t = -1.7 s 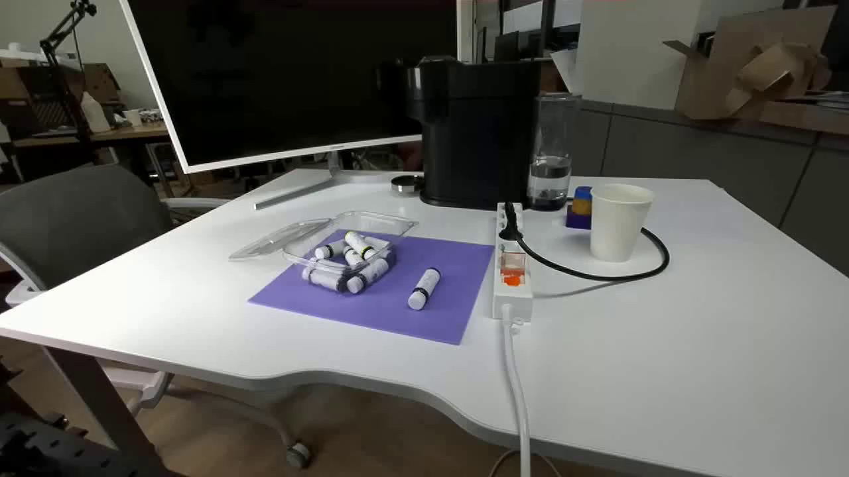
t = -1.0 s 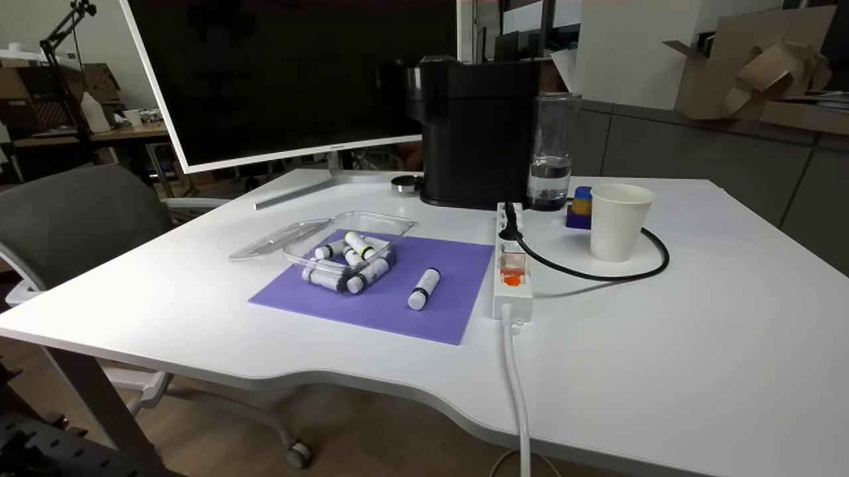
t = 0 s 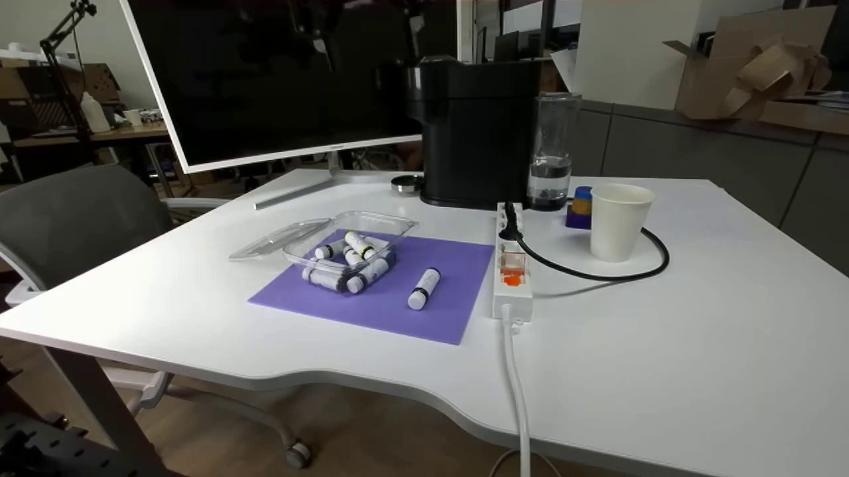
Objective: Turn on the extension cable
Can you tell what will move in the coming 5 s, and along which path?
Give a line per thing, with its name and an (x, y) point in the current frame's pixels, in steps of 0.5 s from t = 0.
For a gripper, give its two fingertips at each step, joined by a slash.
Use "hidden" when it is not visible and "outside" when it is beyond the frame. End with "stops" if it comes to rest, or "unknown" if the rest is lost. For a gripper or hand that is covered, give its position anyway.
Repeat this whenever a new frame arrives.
gripper: (411, 57)/(342, 72) (492, 124)/(419, 134) (496, 136)/(423, 145) (514, 200)/(464, 202) (516, 232)/(503, 233) (513, 251)/(512, 251) (513, 262)/(513, 262) (514, 276)/(513, 276) stops

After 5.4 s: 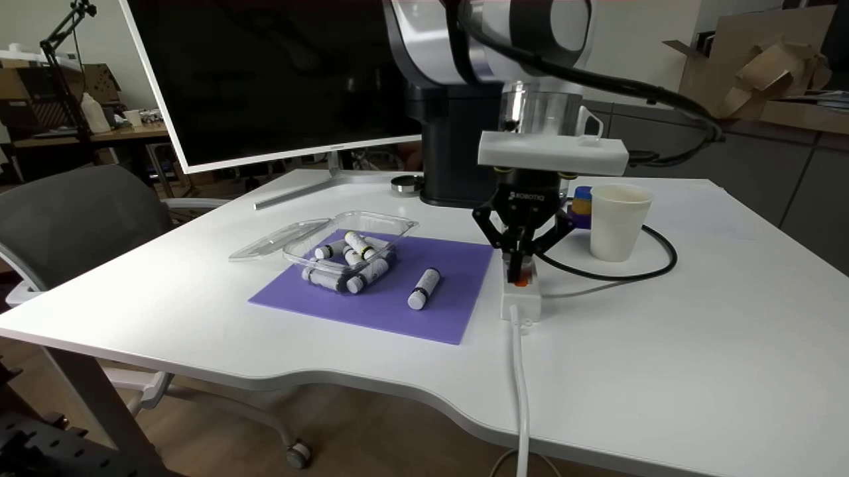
gripper: (516, 279)/(516, 279) (519, 279)/(518, 279) (532, 265)/(531, 265) (530, 265)/(529, 265) (527, 270)/(526, 270) (526, 281)/(525, 281) (528, 283)/(527, 283) (532, 287)/(531, 287) (534, 290)/(534, 290) (536, 278)/(535, 278) (548, 228)/(516, 227)

